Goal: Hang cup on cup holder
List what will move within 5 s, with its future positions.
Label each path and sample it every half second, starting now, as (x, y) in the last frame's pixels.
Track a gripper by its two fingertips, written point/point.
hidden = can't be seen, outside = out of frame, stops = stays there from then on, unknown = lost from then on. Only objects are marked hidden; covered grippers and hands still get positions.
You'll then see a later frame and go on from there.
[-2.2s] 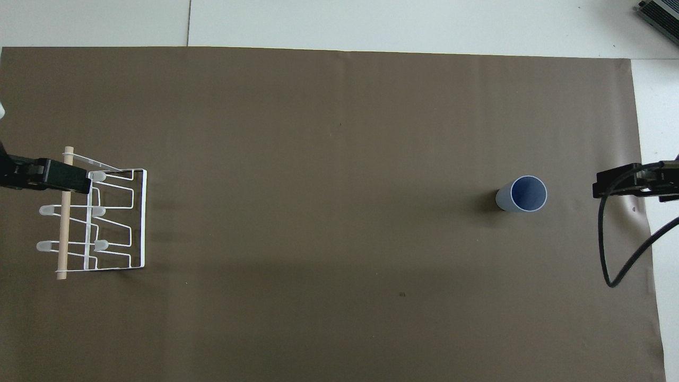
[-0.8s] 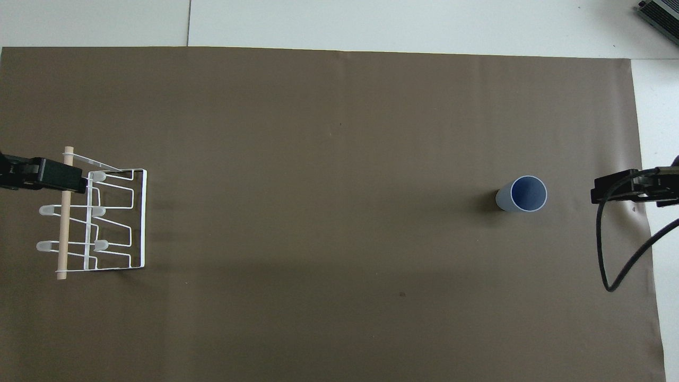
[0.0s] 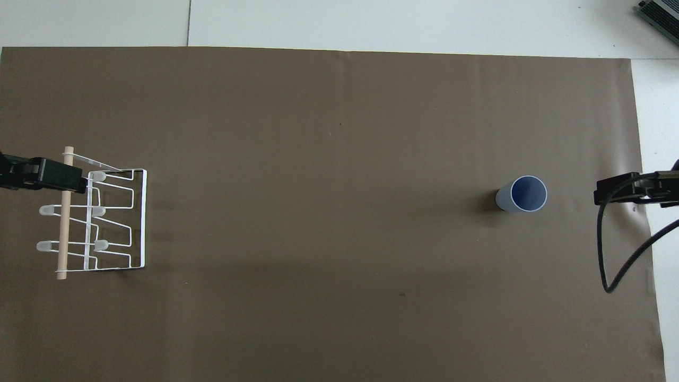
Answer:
blue plastic cup: (522, 194) (522, 194) (522, 194) (522, 194) (522, 194) (522, 194) (522, 194) (518, 189) (512, 171) (483, 165) (440, 169)
robot's right gripper: (661, 201)/(599, 198) (652, 202)/(592, 201) (628, 188)/(576, 191) (589, 179)/(545, 182) (562, 179)/(524, 182) (544, 186)/(523, 188) (543, 184)/(526, 185) (535, 184)/(533, 184) (540, 165)/(538, 165) (501, 160)/(499, 160) (462, 170)/(461, 169)

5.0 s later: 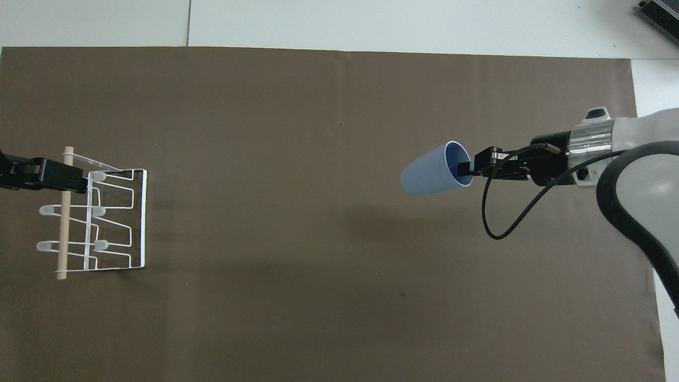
blue plastic cup: (438, 169) (388, 164) (350, 157) (328, 160) (321, 166) (325, 166) (325, 165) (327, 161) (320, 154) (290, 158) (235, 164)
robot's left gripper: (79, 185)/(17, 182) (114, 177)/(52, 187) (173, 146)/(136, 196) (224, 116)/(227, 183) (279, 123)/(286, 183) (294, 128)/(302, 188) (300, 138)/(309, 186) (302, 141)/(310, 184) (295, 133)/(303, 177) (267, 131)/(270, 172) (205, 140)/(199, 178)
robot's right gripper: (460, 170)/(459, 170) (406, 171)/(405, 171) (372, 164)/(372, 163) (345, 172)/(345, 170) (345, 178)/(345, 177) (347, 177)/(347, 176) (349, 174)/(349, 172) (350, 173)/(350, 171) (352, 186)/(352, 166) (413, 196)/(399, 177) (475, 192)/(442, 184)

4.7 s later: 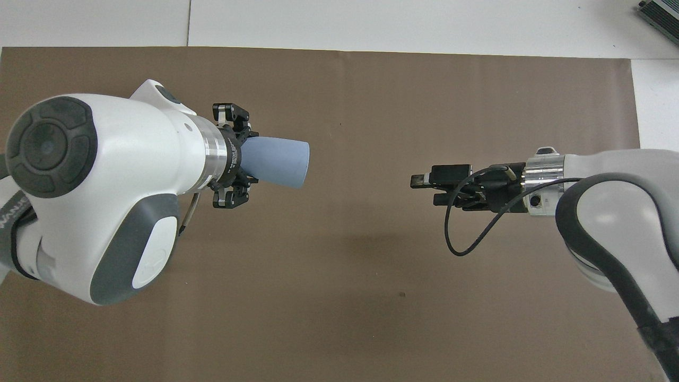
blue plastic cup: (275, 160) (206, 167) (135, 157) (108, 161) (106, 173) (108, 179) (114, 183) stops
robot's left gripper: (245, 137)/(245, 177) (176, 142)/(168, 179) (107, 128)/(95, 165) (74, 131)/(59, 167) (74, 142)/(58, 175) (75, 148)/(60, 181) (75, 135)/(54, 178) (100, 127)/(67, 166) (133, 133)/(85, 158) (131, 122)/(74, 136) (94, 140)/(28, 139)
robot's right gripper: (437, 199)/(415, 183) (509, 183)/(470, 182) (581, 170)/(532, 170) (632, 176)/(577, 172) (637, 178)/(581, 174) (647, 181)/(591, 175) (649, 180)/(592, 177) (646, 180)/(589, 177) (643, 186)/(586, 184) (641, 191)/(585, 188) (647, 192)/(590, 190)

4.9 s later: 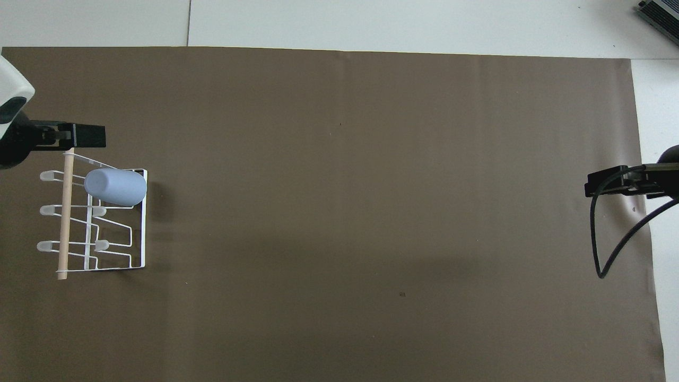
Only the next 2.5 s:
robot's left gripper: (97, 137)/(31, 137) (86, 162)/(21, 151) (85, 172)/(23, 161) (82, 170)/(19, 159) (66, 171)/(2, 162) (62, 173)/outside

